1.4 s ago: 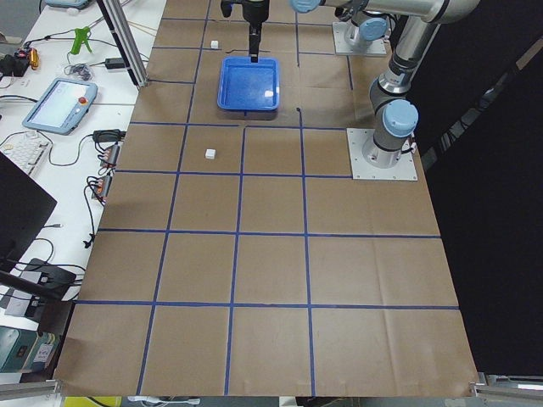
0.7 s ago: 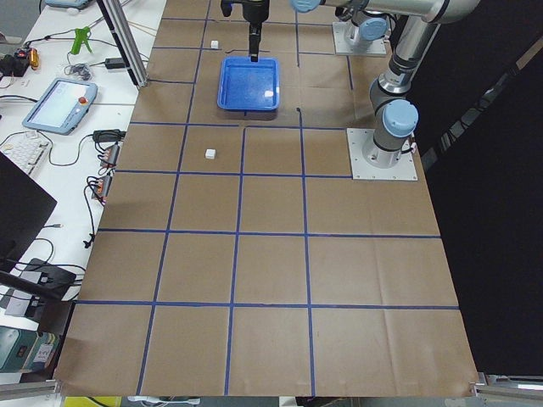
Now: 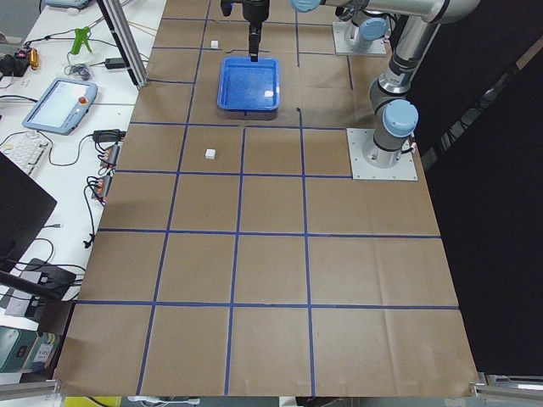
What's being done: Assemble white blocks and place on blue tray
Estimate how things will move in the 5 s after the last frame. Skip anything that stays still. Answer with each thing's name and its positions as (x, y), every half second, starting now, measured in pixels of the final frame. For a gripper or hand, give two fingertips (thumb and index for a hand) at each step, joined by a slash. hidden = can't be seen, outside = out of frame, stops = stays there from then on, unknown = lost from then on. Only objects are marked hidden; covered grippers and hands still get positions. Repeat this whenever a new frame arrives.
white block: (210, 153) (210, 153) (210, 153) (210, 153) (210, 153) (210, 153) (211, 150) (213, 130) (229, 108) (247, 85) (248, 79)
human hand: outside outside outside outside outside outside (10, 27)/(15, 30) (7, 19)/(7, 26) (14, 19)/(13, 27) (24, 21)/(23, 29) (26, 24)/(26, 32)
robot's left gripper: (254, 63)/(256, 46) (248, 77)/(250, 59) (225, 110)/(227, 92) (212, 148)/(216, 130) (214, 161)/(219, 143) (209, 164)/(214, 147) (210, 158)/(212, 151) (211, 140)/(214, 134) (231, 99)/(236, 93) (246, 83)/(253, 80) (246, 81)/(253, 80)
robot's right gripper: outside outside outside outside outside outside outside outside (230, 8)/(211, 10) (228, 23)/(210, 23) (228, 33)/(210, 32)

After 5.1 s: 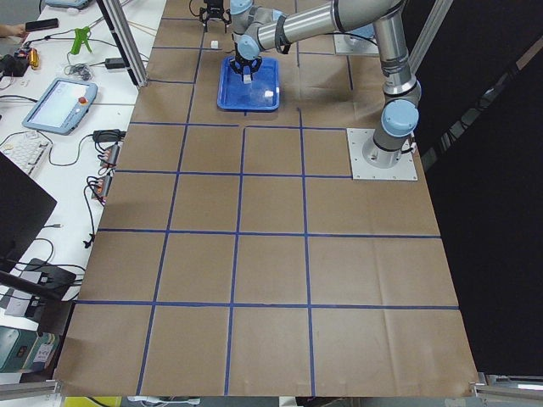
white block: (215, 44) (215, 44) (215, 44) (215, 43) (215, 38) (215, 34) (228, 42) (243, 52) (248, 66) (250, 76) (250, 78)
human hand: (25, 25)/(26, 33) (25, 29)/(25, 36) (25, 32)/(24, 39) (25, 35)/(23, 42) (24, 37)/(21, 45) (22, 40)/(20, 48) (21, 43)/(18, 50) stops
robot's left gripper: (245, 81)/(252, 81) (248, 88)/(255, 88) (247, 88)/(257, 88) (241, 81)/(260, 81) (239, 66)/(259, 61) (250, 59)/(271, 51) (245, 60)/(262, 49) (241, 67)/(252, 54) (239, 68)/(246, 52) stops
robot's right gripper: (227, 36)/(210, 35) (227, 43)/(210, 41) (226, 44)/(210, 43) (222, 45)/(214, 45) (221, 44)/(214, 43) (220, 35)/(214, 34) (235, 37)/(228, 37) (248, 55)/(241, 55) (255, 73)/(248, 71) (256, 79)/(249, 78) (256, 82)/(249, 81)

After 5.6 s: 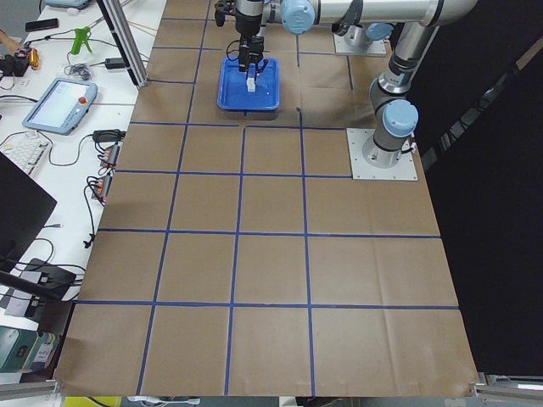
robot's right gripper: (256, 83)/(249, 82) (256, 83)/(249, 82) (257, 84)/(250, 83) (257, 84)/(250, 83) (258, 84)/(251, 83) (258, 84)/(250, 83) (259, 84)/(250, 83) (260, 84)/(248, 82) (263, 80)/(244, 77) (261, 66)/(243, 64) (257, 45)/(241, 40)

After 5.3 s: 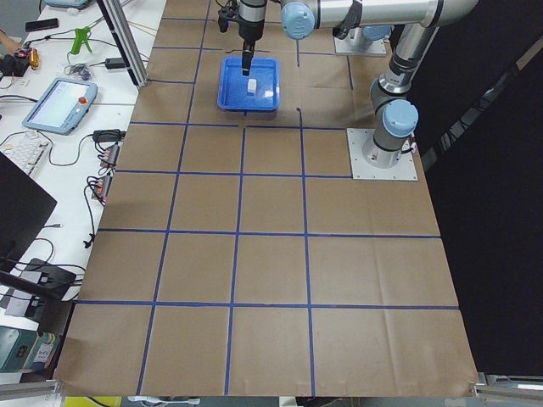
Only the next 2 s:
robot's right gripper: (256, 31)/(242, 25) outside outside outside outside

